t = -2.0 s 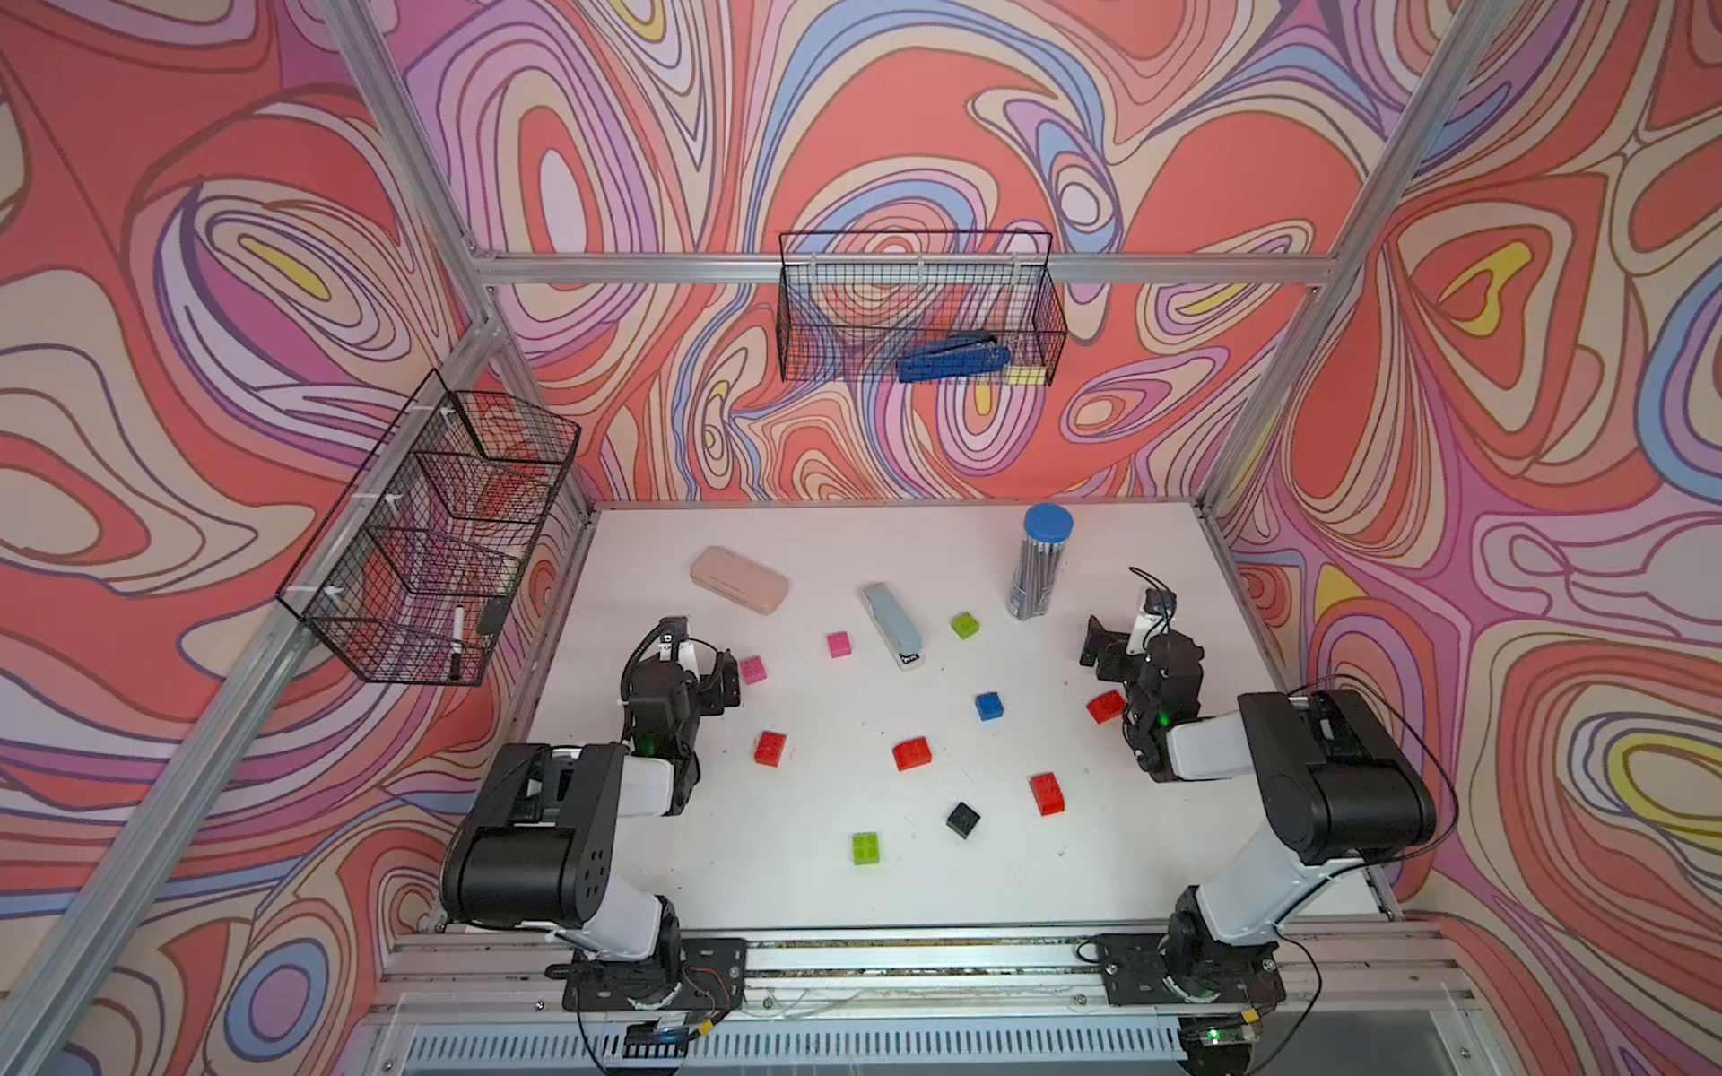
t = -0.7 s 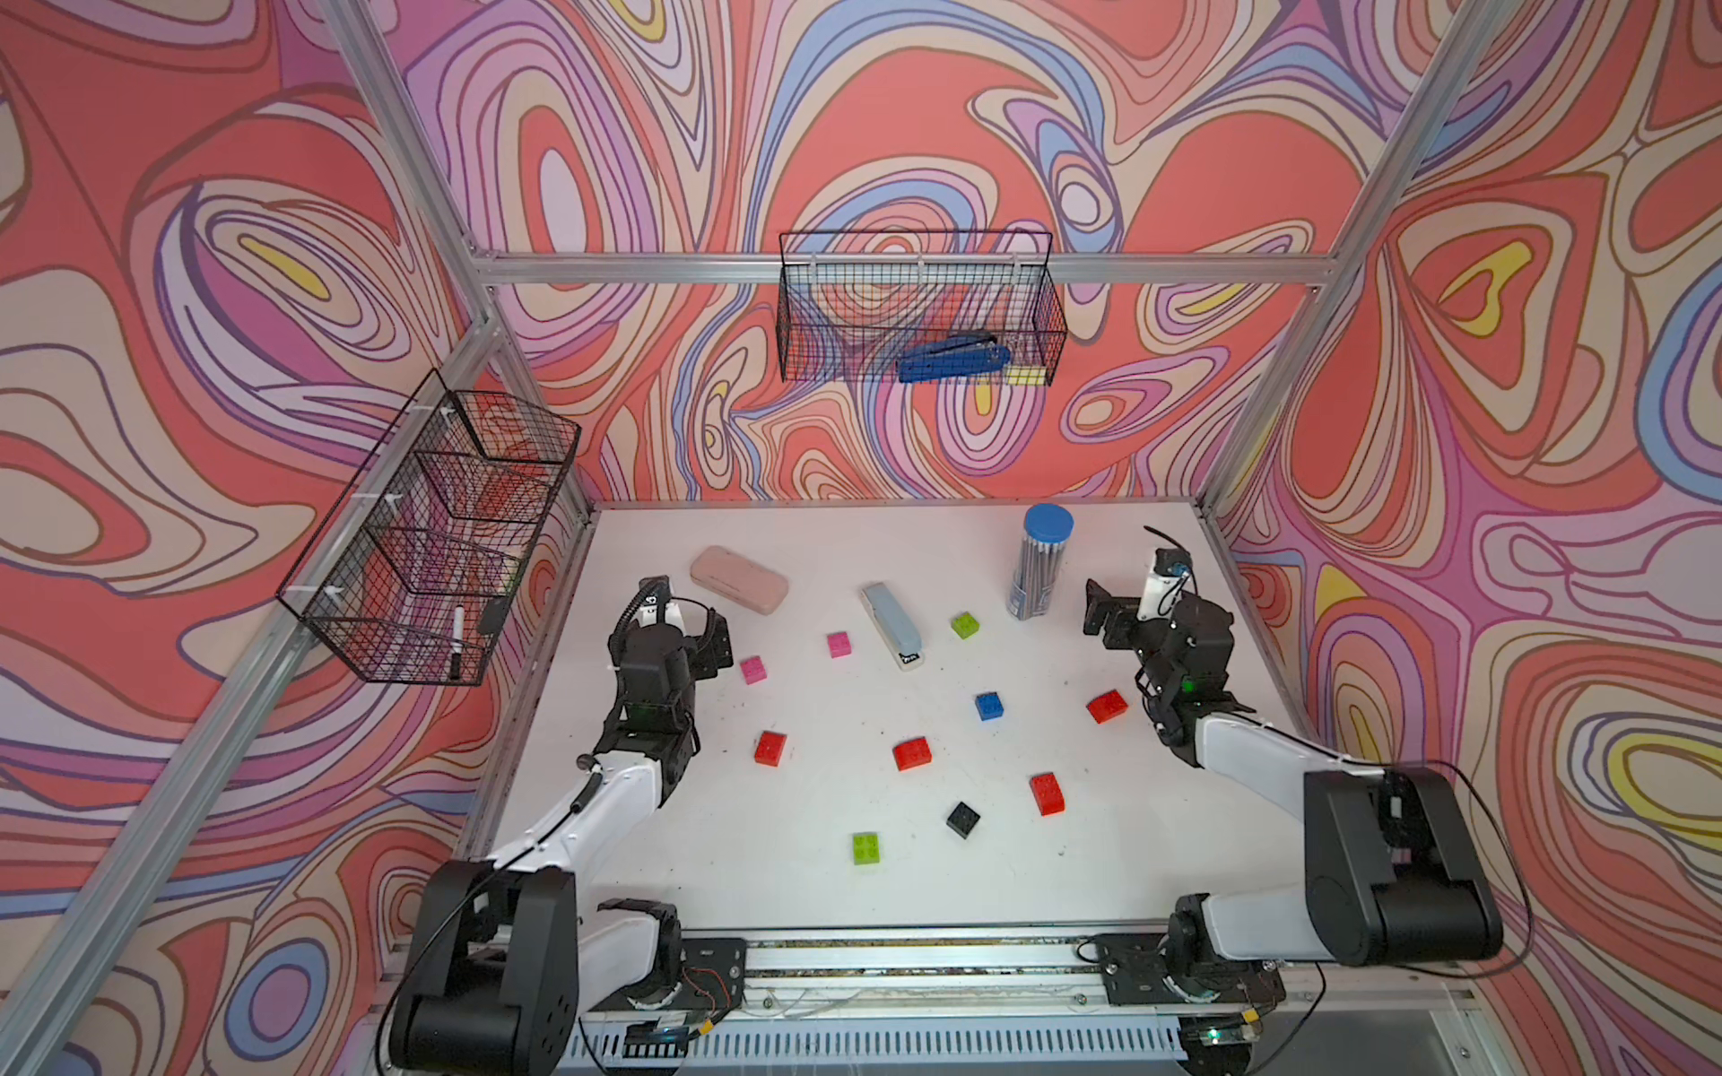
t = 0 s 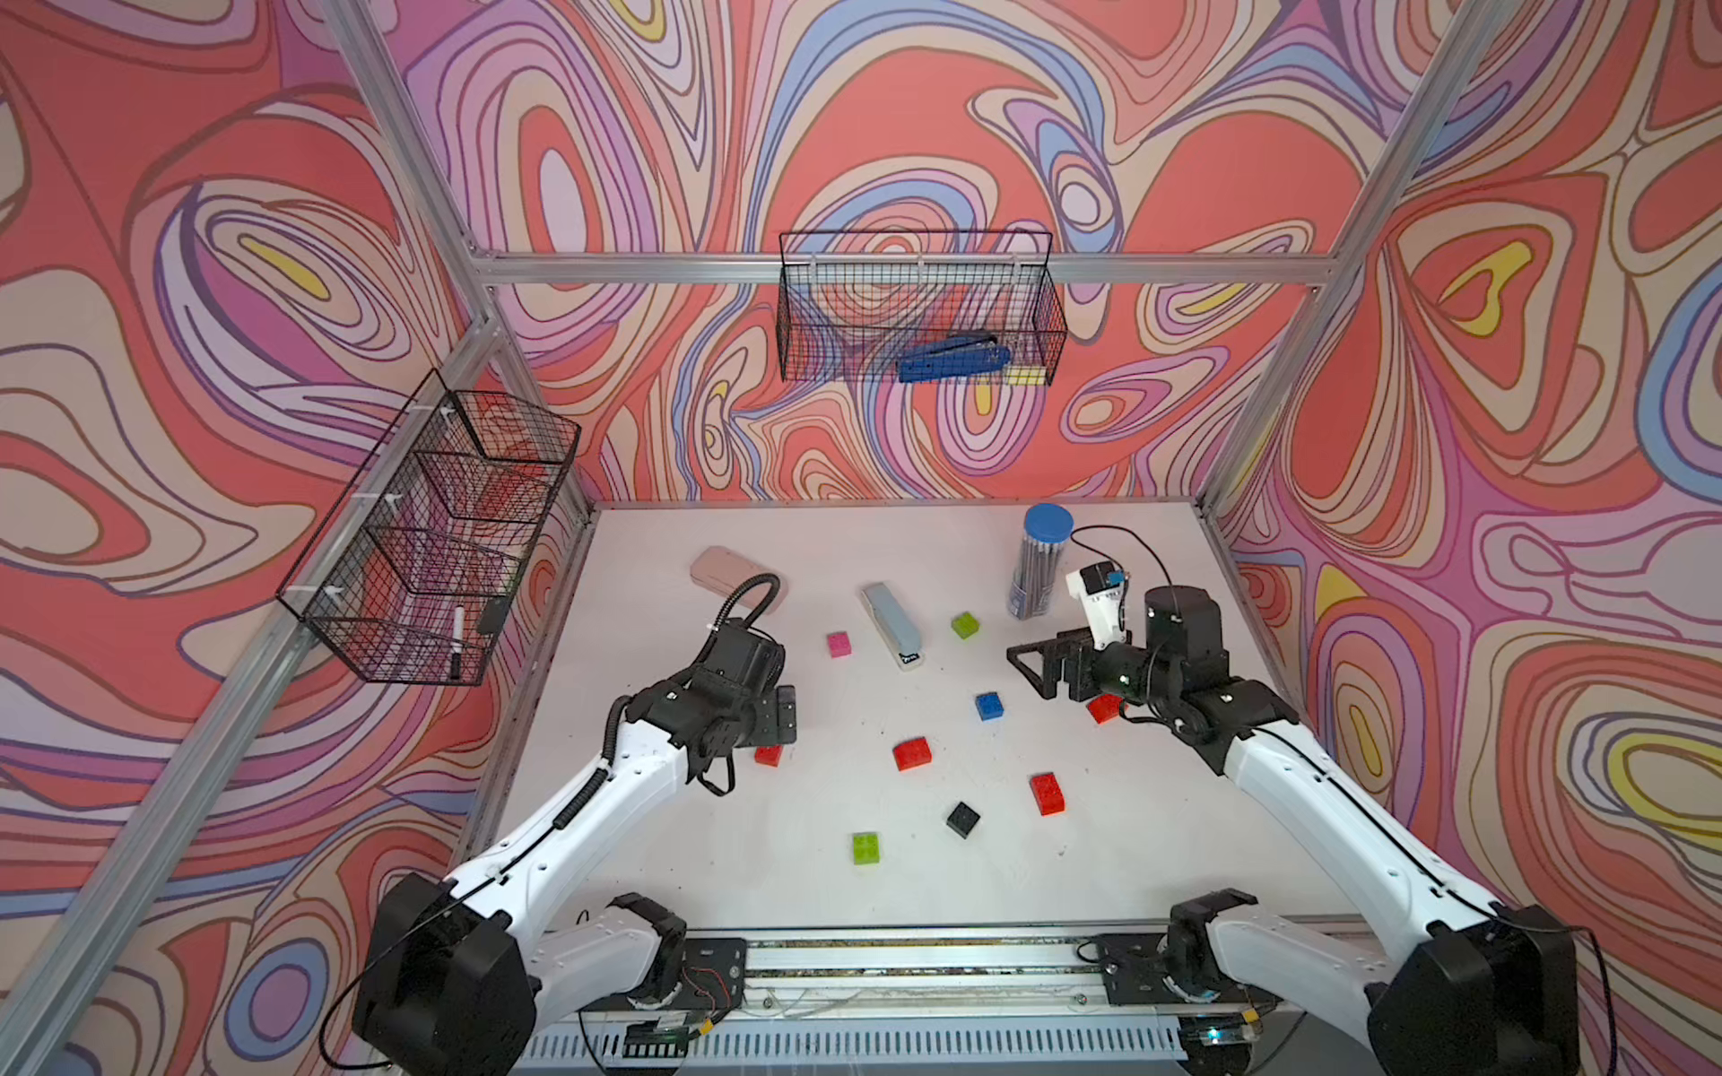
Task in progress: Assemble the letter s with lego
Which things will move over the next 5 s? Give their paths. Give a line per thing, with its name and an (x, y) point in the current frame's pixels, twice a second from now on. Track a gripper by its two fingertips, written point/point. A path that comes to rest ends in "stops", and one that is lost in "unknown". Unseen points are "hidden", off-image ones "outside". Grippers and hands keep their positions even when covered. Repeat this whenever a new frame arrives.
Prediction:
red lego brick: (770, 748) hidden hidden hidden (800, 766) (813, 761) hidden hidden hidden hidden hidden
robot's left gripper: (712, 716)/(784, 711) (732, 747)/(787, 748) (750, 746)/(787, 749) (767, 757)/(790, 753) (793, 759)/(812, 746) (802, 756)/(822, 736) (801, 763)/(830, 729) (819, 766)/(844, 735) (824, 754)/(849, 723) (823, 742)/(851, 708) (783, 706)/(827, 676)
robot's right gripper: (1009, 653)/(1056, 639) (965, 710)/(1008, 691) (964, 714)/(1009, 696) (967, 716)/(1016, 701) (955, 704)/(1003, 690) stops

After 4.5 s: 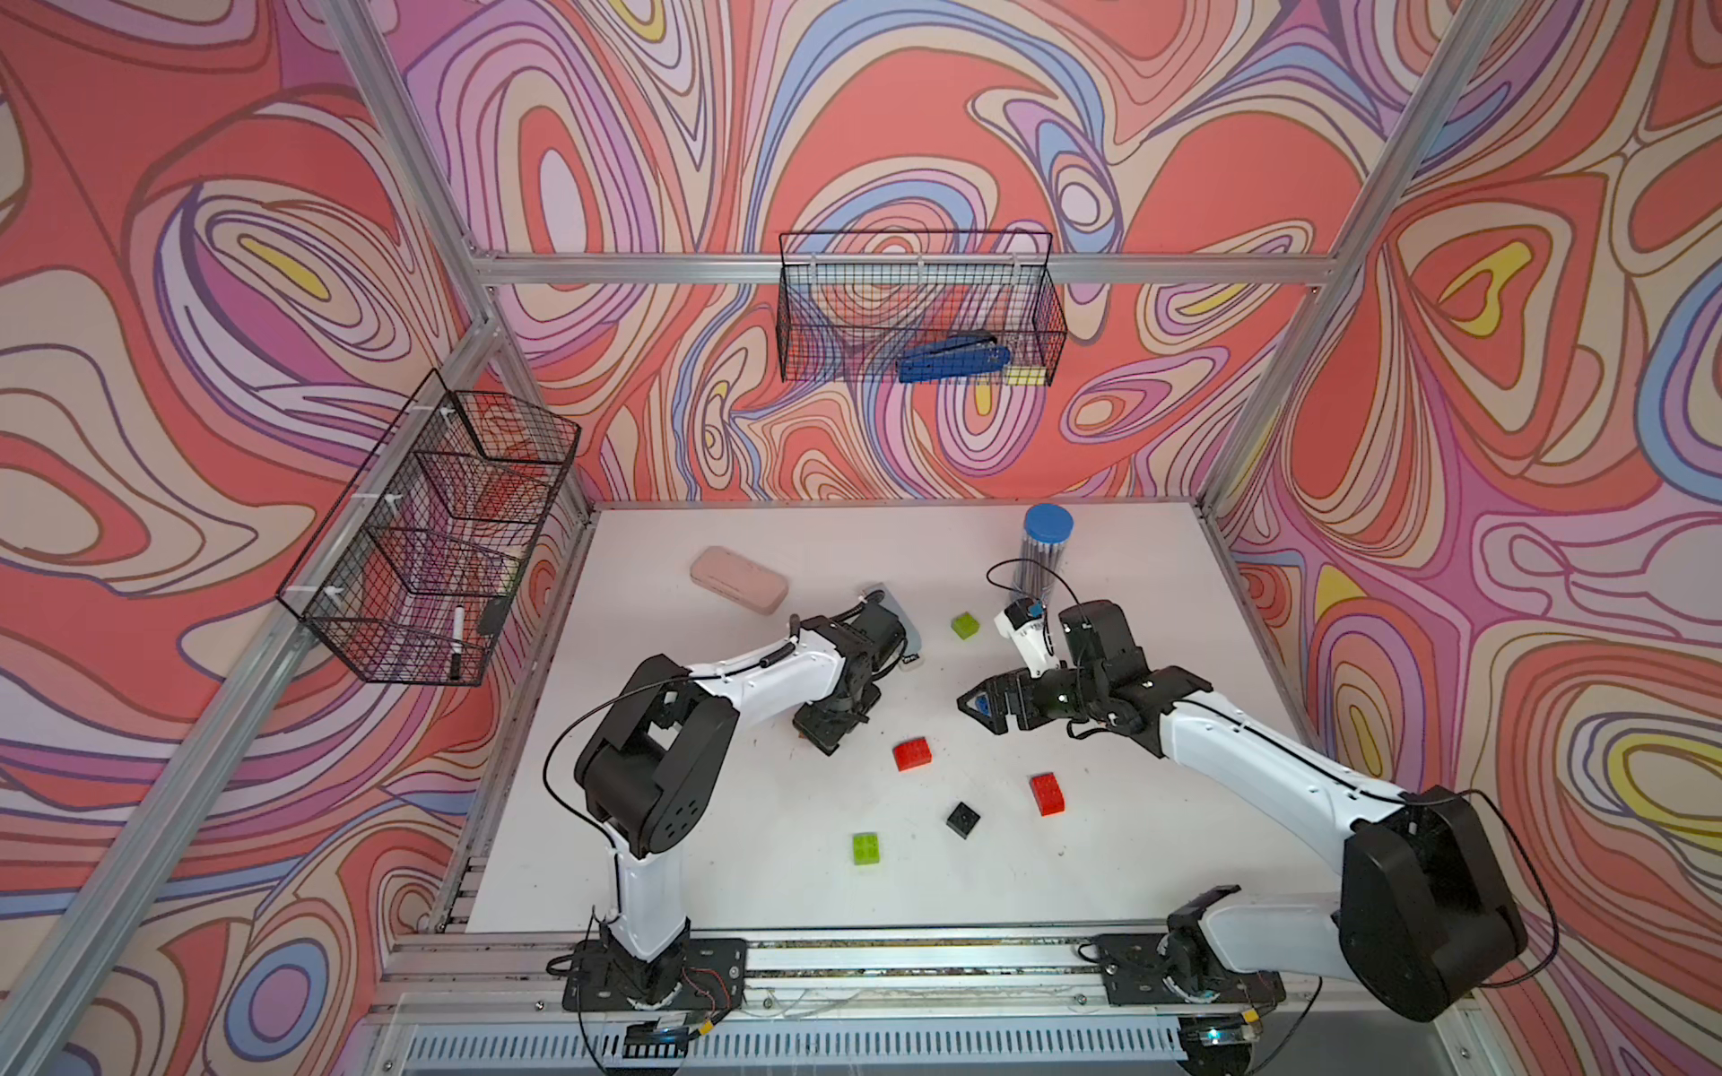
robot's left gripper: (823, 742)/(851, 708) (783, 706)/(827, 676) (735, 682)/(785, 669) (732, 675)/(777, 666) (740, 672)/(775, 666) (741, 672)/(767, 667) (745, 672)/(765, 668) (777, 667)/(799, 666) (814, 715)/(837, 717) stops
robot's right gripper: (960, 702)/(1004, 688) (957, 706)/(999, 690) (943, 709)/(981, 692) (905, 698)/(944, 680) (898, 698)/(937, 681) (897, 702)/(936, 685) (897, 702)/(937, 685) (902, 704)/(945, 686) stops

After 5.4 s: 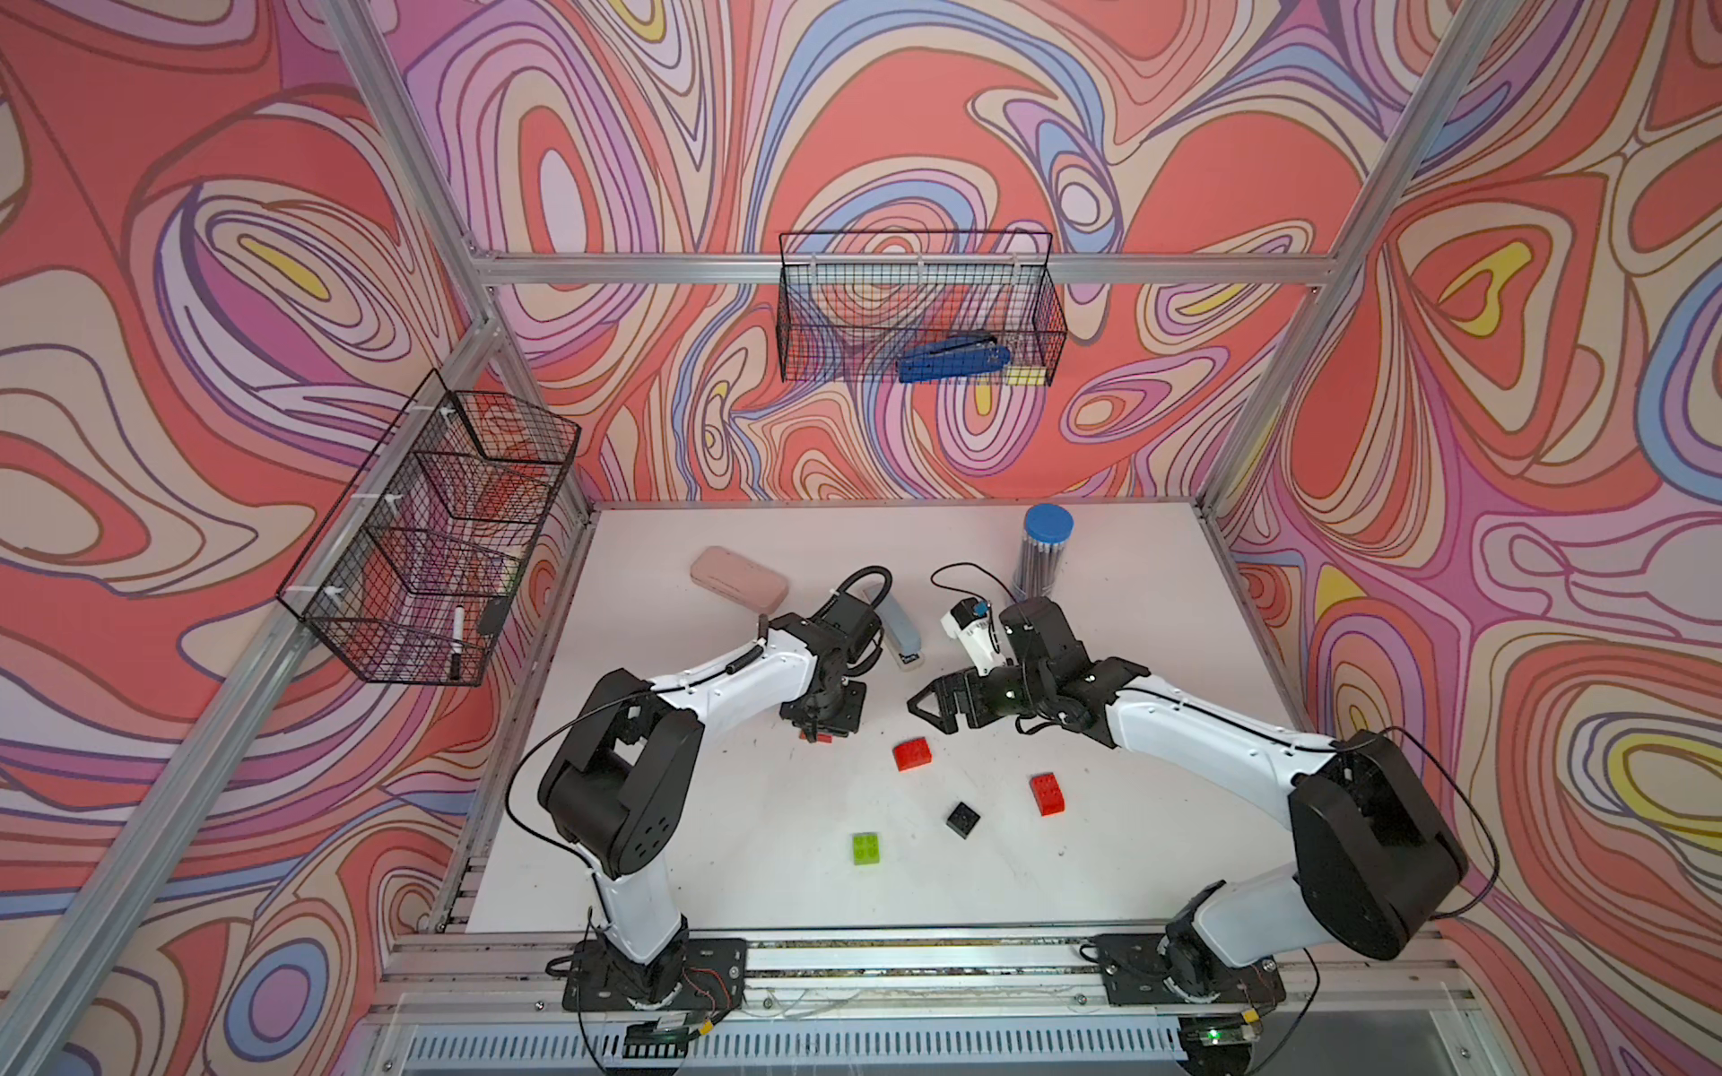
robot's left gripper: (822, 722)/(843, 726) (824, 723)/(846, 727) (824, 725)/(846, 727) (830, 729)/(852, 732) (829, 728)/(852, 732) (820, 709)/(859, 715) (816, 657)/(861, 658) (827, 646)/(866, 643) (829, 643)/(859, 641) (833, 640)/(852, 639) (819, 650)/(840, 650)

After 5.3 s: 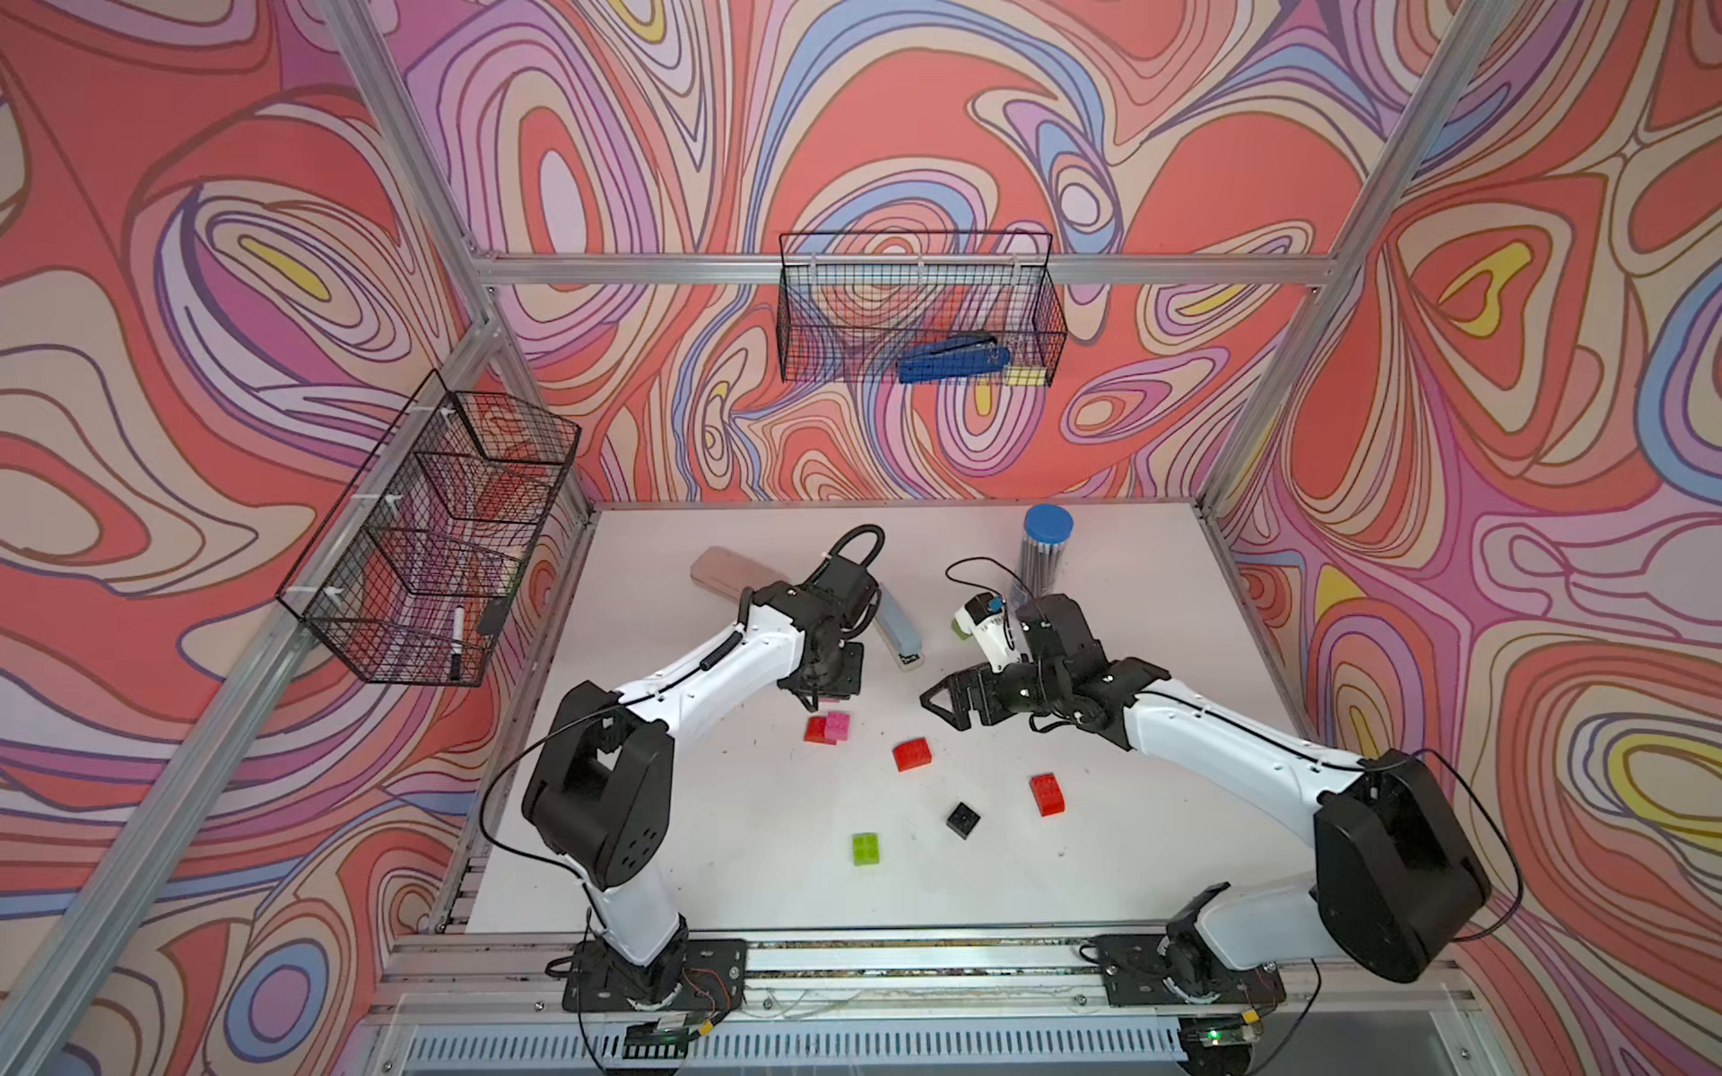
robot's left gripper: (820, 683)/(842, 685) (817, 715)/(839, 718) (818, 712)/(840, 716) (816, 710)/(838, 714) (814, 710)/(835, 715) (815, 710)/(836, 716) (813, 711)/(834, 717) (811, 712)/(833, 717) (805, 713)/(830, 713) (788, 706)/(838, 710) (776, 677)/(842, 685)
robot's right gripper: (923, 699)/(967, 681) (922, 697)/(966, 679) (923, 696)/(966, 679) (923, 699)/(967, 682) (923, 699)/(966, 682) (923, 699)/(966, 682) (923, 699)/(967, 683) (923, 699)/(967, 682) (926, 697)/(969, 680) (926, 705)/(969, 685) (882, 776)/(913, 728)

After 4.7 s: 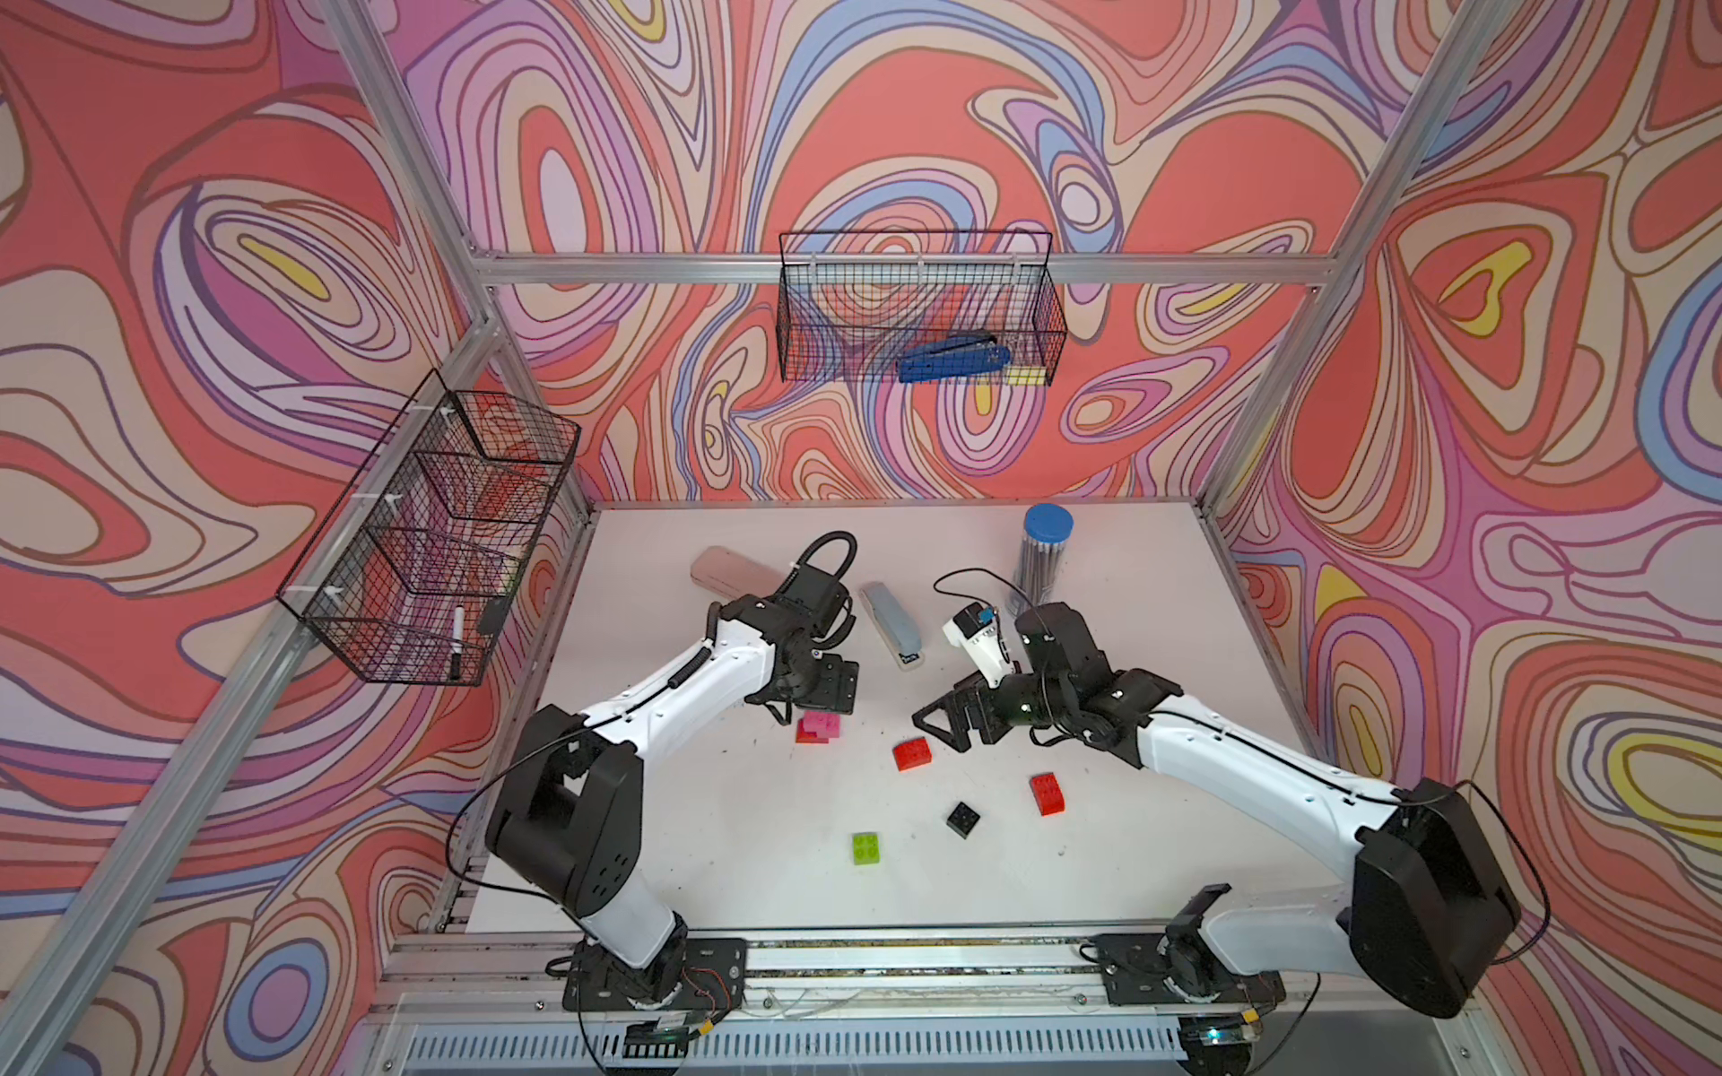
green lego brick: (864, 847) (864, 847) (864, 847) (865, 845) (866, 842) (858, 783) stops
robot's right gripper: (914, 720)/(954, 692) (869, 820)/(890, 763) (865, 862)/(872, 803) (864, 864)/(866, 817) (866, 851)/(866, 826) (855, 793)/(857, 770) (861, 799)/(862, 764) (888, 768)/(895, 721) (910, 776)/(915, 729) (909, 761)/(912, 735) (915, 739)/(928, 724)

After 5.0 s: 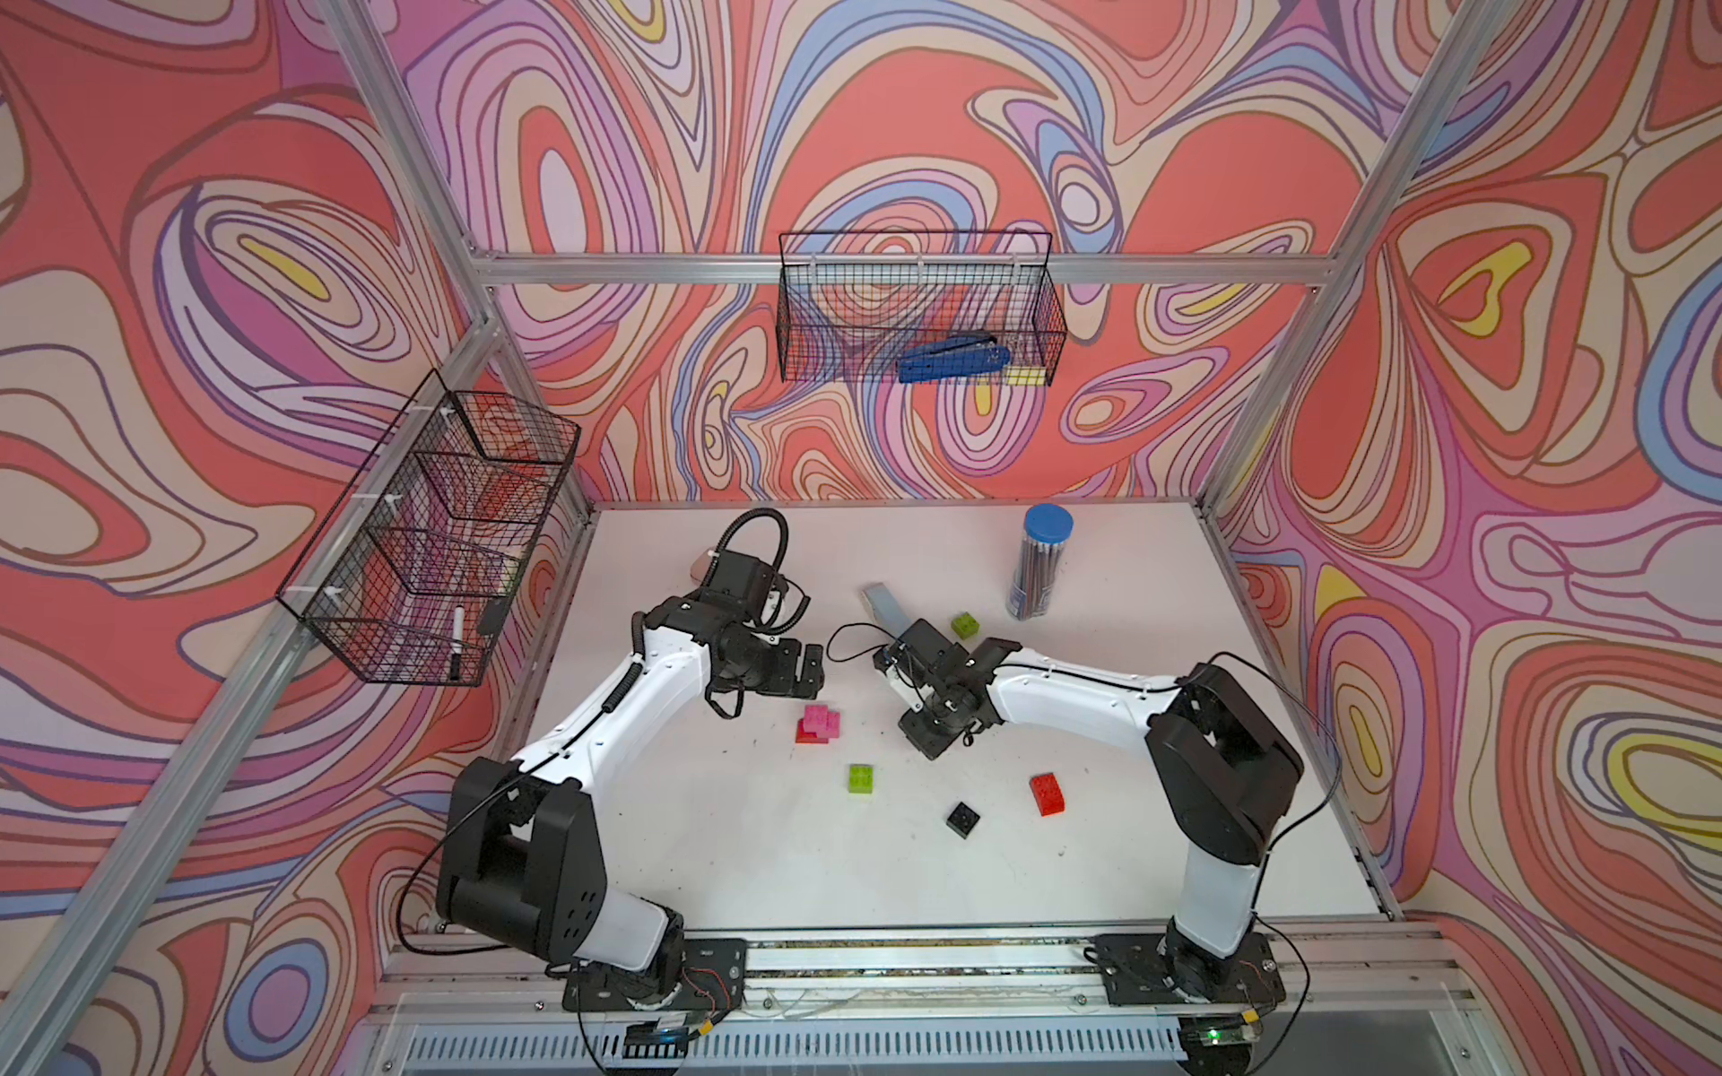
robot's right gripper: (916, 738)/(930, 724) (915, 742)/(937, 744) (914, 757)/(939, 766) (898, 764)/(932, 778) (873, 755)/(905, 770) (889, 719)/(923, 716) (901, 756)/(915, 723) (911, 771)/(915, 736) (899, 761)/(901, 740) (897, 760)/(899, 739) (867, 784)/(868, 761)

